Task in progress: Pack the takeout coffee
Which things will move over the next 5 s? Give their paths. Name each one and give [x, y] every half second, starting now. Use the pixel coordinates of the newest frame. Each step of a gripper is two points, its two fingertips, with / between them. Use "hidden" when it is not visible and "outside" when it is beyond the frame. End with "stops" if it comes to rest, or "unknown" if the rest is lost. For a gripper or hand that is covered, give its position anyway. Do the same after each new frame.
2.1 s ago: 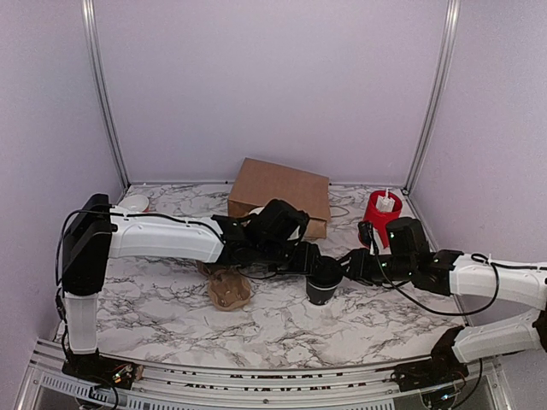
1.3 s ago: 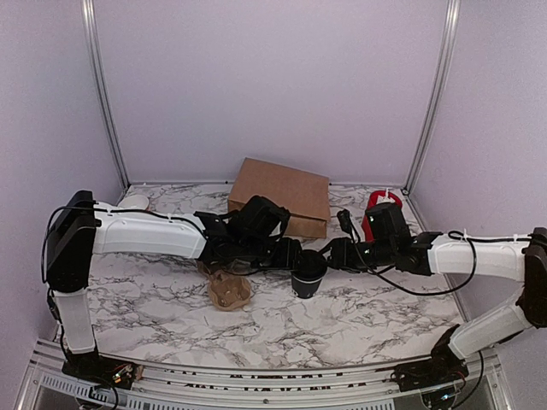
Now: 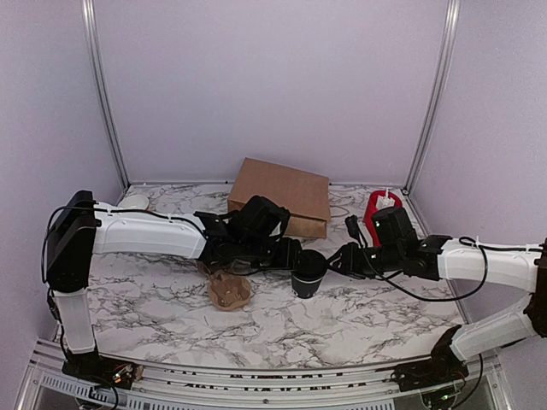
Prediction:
robot's left gripper: [284, 262]/[305, 261] [284, 262]/[305, 261] [285, 263]/[306, 261] [285, 262]/[306, 261] [285, 258]/[305, 258] [274, 260]/[294, 260] [274, 262]/[293, 262] [274, 268]/[292, 268] [274, 268]/[292, 268] [277, 263]/[295, 263] [279, 264]/[297, 264]
robot's right gripper: [325, 265]/[332, 267] [326, 268]/[333, 269] [327, 266]/[334, 268] [326, 257]/[333, 258] [327, 255]/[335, 256] [321, 246]/[332, 247] [301, 256]/[308, 254] [302, 262]/[309, 260] stops

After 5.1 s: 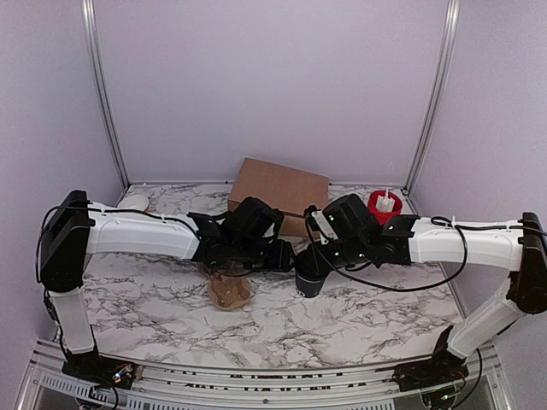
robot's left gripper: [279, 264]/[297, 264] [279, 264]/[297, 264] [281, 260]/[300, 260] [280, 256]/[299, 256] [287, 269]/[307, 272] [288, 282]/[307, 286] [280, 268]/[298, 269] [280, 260]/[299, 262] [280, 260]/[298, 261] [281, 262]/[300, 263] [272, 283]/[290, 285]
robot's right gripper: [302, 262]/[308, 260] [302, 262]/[308, 260] [303, 258]/[310, 257] [309, 243]/[319, 242] [330, 248]/[338, 248] [331, 256]/[339, 255] [328, 261]/[336, 260] [325, 264]/[333, 264] [325, 249]/[338, 248] [321, 249]/[334, 248] [321, 250]/[333, 249]

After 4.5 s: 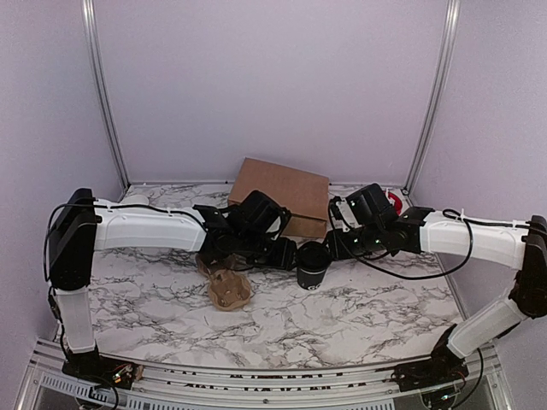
black lidded coffee cup: [312, 266] [313, 265] [314, 265] [314, 264] [314, 264] [312, 264] [310, 264] [311, 263] [305, 261] stops
robot's left gripper: [281, 262]/[300, 264] [272, 283]/[290, 285] [281, 269]/[300, 270] [286, 265]/[305, 266] [286, 264]/[305, 266] [284, 271]/[302, 273] [273, 275]/[292, 277] [277, 265]/[297, 266] [281, 268]/[300, 269] [278, 259]/[297, 260] [282, 243]/[301, 243]
robot's right gripper: [321, 249]/[334, 248] [321, 250]/[333, 249] [320, 250]/[332, 249] [320, 251]/[331, 249] [319, 251]/[331, 249] [319, 250]/[331, 249] [318, 251]/[330, 250] [328, 234]/[341, 234] [322, 240]/[333, 240] [319, 250]/[330, 250] [323, 251]/[335, 251]

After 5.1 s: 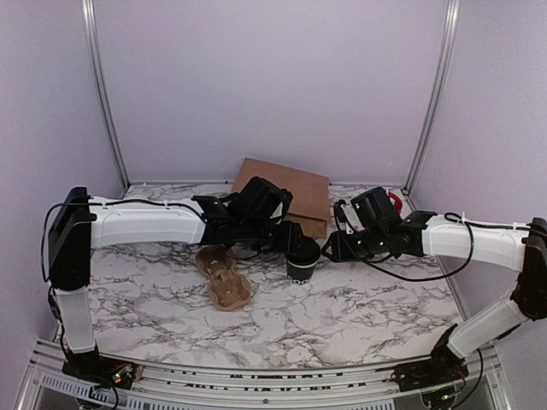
black lidded coffee cup: [303, 260] [297, 270] [307, 276] [307, 276] [303, 276] [299, 278] [296, 278] [294, 278] stops
robot's left gripper: [285, 243]/[304, 244] [284, 248]/[304, 248] [285, 243]/[305, 243] [283, 259]/[303, 260] [283, 263]/[303, 265] [281, 264]/[301, 264] [279, 263]/[299, 263] [273, 263]/[293, 262] stops
robot's right gripper: [323, 251]/[334, 251] [319, 249]/[330, 250] [324, 255]/[335, 256] [324, 266]/[335, 267] [321, 270]/[331, 271] [314, 266]/[324, 267] [312, 269]/[322, 269] [308, 264]/[319, 263] [314, 262]/[324, 260] [315, 273]/[325, 273] [310, 274]/[321, 274]

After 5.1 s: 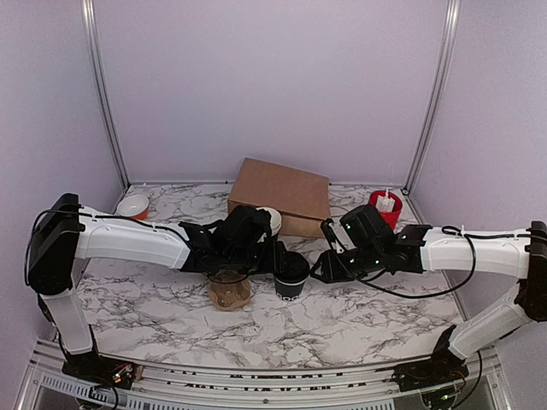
robot's left gripper: [270, 263]/[290, 260] [270, 263]/[290, 260] [270, 263]/[290, 260] [270, 263]/[290, 260] [270, 263]/[290, 260] [270, 262]/[289, 260] [269, 262]/[289, 260] [268, 262]/[288, 259] [268, 261]/[287, 258] [269, 257]/[290, 255] [261, 249]/[282, 246]
robot's right gripper: [310, 274]/[321, 273] [307, 269]/[317, 269] [306, 270]/[315, 270] [304, 272]/[313, 272] [304, 274]/[313, 273] [303, 275]/[313, 274] [302, 276]/[311, 275] [297, 279]/[308, 278] [308, 298]/[320, 295] [308, 281]/[320, 279] [302, 277]/[316, 274]

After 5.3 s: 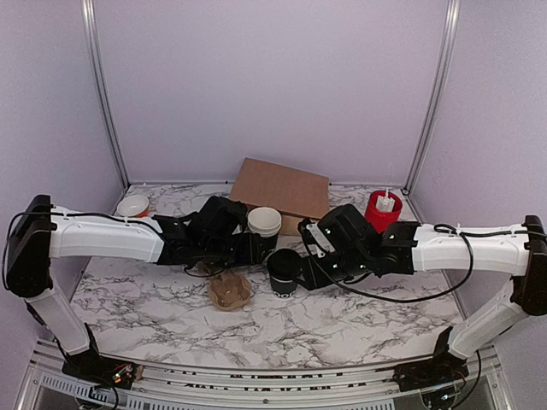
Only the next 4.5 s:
black lidded coffee cup: [285, 272] [285, 267] [285, 264] [284, 262] [284, 262] [284, 262] [284, 262] [282, 262] [275, 261] [271, 262]
robot's left gripper: [246, 254]/[267, 251] [245, 271]/[262, 270] [262, 279]/[280, 279] [260, 275]/[277, 274] [257, 240]/[277, 237] [261, 245]/[280, 243] [260, 248]/[278, 245] [259, 251]/[277, 248] [257, 256]/[275, 253] [252, 248]/[271, 245]
robot's right gripper: [293, 278]/[307, 274] [297, 276]/[310, 273] [305, 260]/[318, 259] [311, 251]/[324, 249] [294, 265]/[311, 262] [301, 246]/[315, 246] [295, 245]/[305, 245] [287, 245]/[295, 244] [275, 244]/[283, 241] [275, 243]/[284, 238]

